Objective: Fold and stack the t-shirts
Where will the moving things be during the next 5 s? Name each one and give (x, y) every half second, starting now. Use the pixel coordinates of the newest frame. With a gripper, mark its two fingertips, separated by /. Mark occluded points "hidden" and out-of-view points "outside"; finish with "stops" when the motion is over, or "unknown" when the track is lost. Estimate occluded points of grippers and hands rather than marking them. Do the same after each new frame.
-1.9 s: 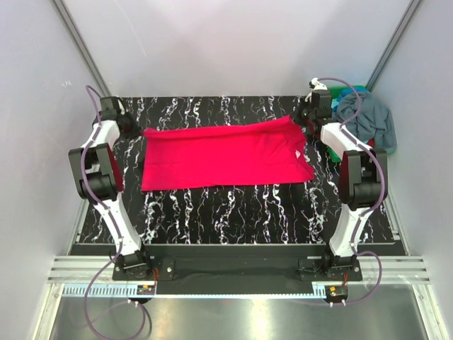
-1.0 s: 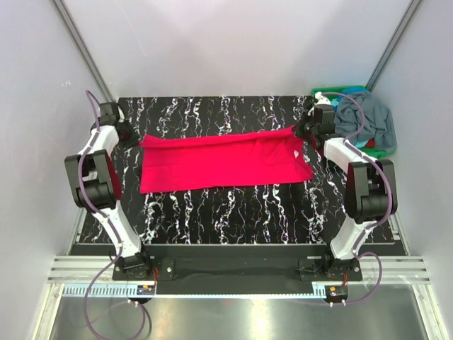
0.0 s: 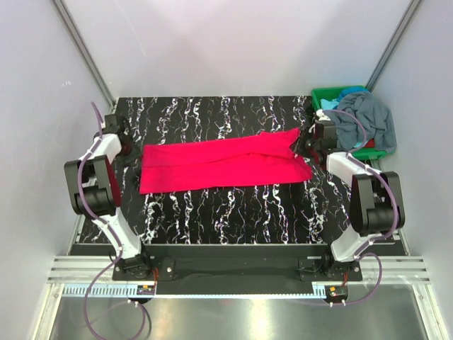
left gripper: (136, 162)/(141, 156) (142, 151)/(155, 144) (144, 155)/(157, 147) (144, 150)/(156, 142) (143, 147)/(157, 139) (145, 140)/(159, 131) (163, 146)/(177, 138) (210, 151)/(222, 147) (200, 149)/(213, 144) (189, 153)/(201, 148) (180, 166)/(191, 161)
right gripper: (290, 147)/(294, 154) (291, 128)/(298, 135) (277, 132)/(287, 136) (273, 138)/(282, 139) (274, 138)/(283, 139) (267, 153)/(276, 153) (267, 162)/(275, 163) (278, 150)/(285, 157) (279, 159)/(287, 170) (280, 164)/(287, 173) (283, 168)/(288, 174)

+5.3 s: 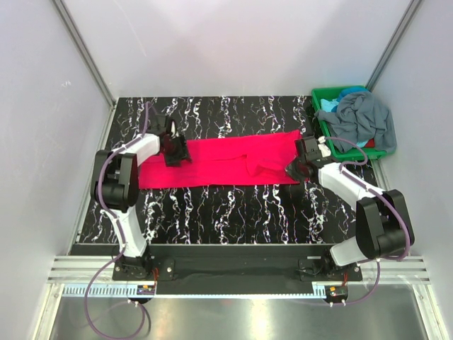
left gripper: (181, 166)/(192, 161) (228, 160)/(237, 157) (244, 173)/(252, 170) (246, 175)/(253, 171) (248, 176)/(255, 172) (249, 176)/(256, 171) (249, 176)/(255, 172) (248, 172)/(252, 169) (247, 170)/(250, 168) (247, 172)/(250, 170) (248, 164)/(251, 162)

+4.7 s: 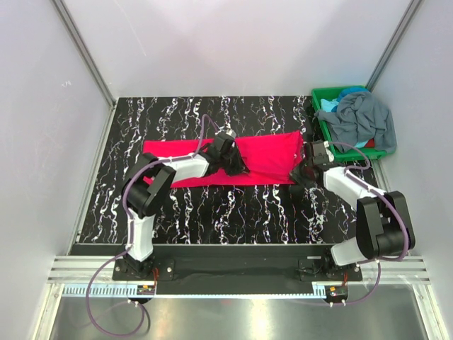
left gripper: (247, 173)/(250, 171) (245, 159)/(249, 156) (223, 155)/(231, 150) (182, 159)/(191, 153) (161, 164)/(171, 157) (147, 172)/(158, 162) (159, 180)/(168, 172) (171, 188)/(180, 182) (168, 190)/(177, 182) (172, 176)/(182, 170) (182, 190)/(191, 185)
right gripper: (289, 174)/(291, 176) (289, 155)/(292, 159) (290, 147)/(295, 153) (291, 151)/(297, 158) (291, 163)/(297, 168) (288, 141)/(295, 146) (292, 151)/(299, 157) (296, 163)/(303, 169) (295, 155)/(302, 160) (292, 132)/(299, 137) (292, 119)/(299, 124)

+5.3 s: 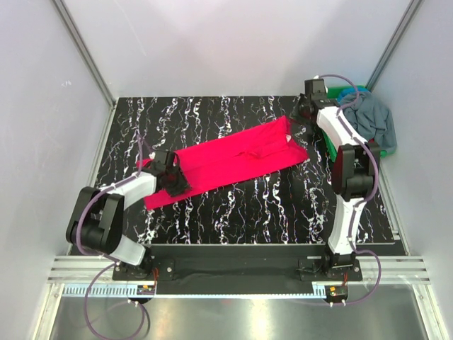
red t-shirt: (222, 163) (222, 166) (221, 166) (222, 160) (222, 158) (222, 158) (222, 158) (222, 158) (222, 158) (233, 166) (250, 179)
left gripper: (182, 193)/(191, 188) (180, 198)/(188, 191) (174, 177)/(182, 171) (180, 174)/(189, 170) (180, 150)/(190, 140) (155, 142)/(167, 121) (145, 158)/(155, 136) (144, 161)/(154, 137) (144, 163)/(154, 140) (165, 168)/(178, 153) (188, 206)/(198, 200)
right gripper: (291, 118)/(298, 123) (290, 150)/(297, 158) (288, 149)/(294, 156) (283, 127)/(289, 133) (284, 119)/(292, 126) (226, 168)/(235, 178) (194, 209)/(201, 218) (184, 214)/(191, 223) (185, 217)/(189, 222) (220, 230)/(223, 235) (264, 241)/(267, 247)

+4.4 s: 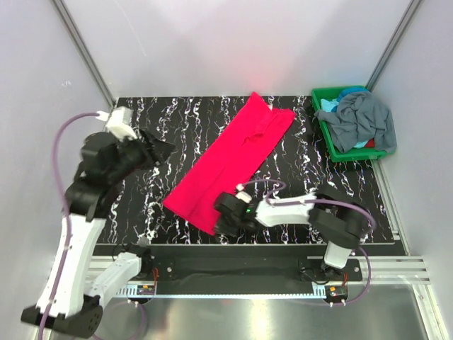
red t-shirt: (231, 164) (248, 177) (255, 183) (255, 183) (255, 183) (255, 183) (255, 182) (256, 173) (257, 164) (258, 159) (258, 154)
left gripper: (162, 162)/(176, 147) (185, 201)/(195, 194) (198, 228)/(207, 225) (204, 245)/(214, 242) (211, 250)/(218, 247) (215, 252)/(220, 249) (219, 249)/(222, 247) (223, 224)/(225, 222) (225, 197)/(227, 194) (227, 180)/(229, 177) (230, 162)/(232, 160)
right gripper: (214, 228)/(217, 233) (258, 240)/(261, 245) (276, 245)/(279, 250) (276, 245)/(279, 250) (277, 245)/(279, 250) (277, 245)/(280, 249) (278, 245)/(280, 248) (279, 224)/(281, 227) (279, 197)/(281, 200) (279, 179)/(281, 182) (279, 161)/(281, 164)

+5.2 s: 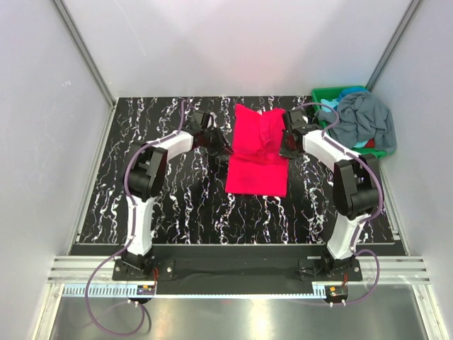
left gripper: (231, 154)/(233, 152) (233, 147)/(235, 145) (228, 161)/(232, 158) (229, 159)/(233, 156) (231, 149)/(235, 147) (223, 141)/(229, 138) (220, 150)/(227, 147) (229, 150)/(235, 147) (231, 143)/(236, 141) (226, 142)/(232, 139) (223, 142)/(229, 140)
right gripper: (279, 153)/(281, 156) (281, 149)/(283, 152) (278, 156)/(281, 159) (277, 162)/(281, 165) (277, 161)/(281, 164) (276, 162)/(280, 165) (274, 162)/(279, 166) (273, 154)/(277, 158) (273, 149)/(276, 152) (272, 160)/(276, 164) (271, 165)/(277, 169)

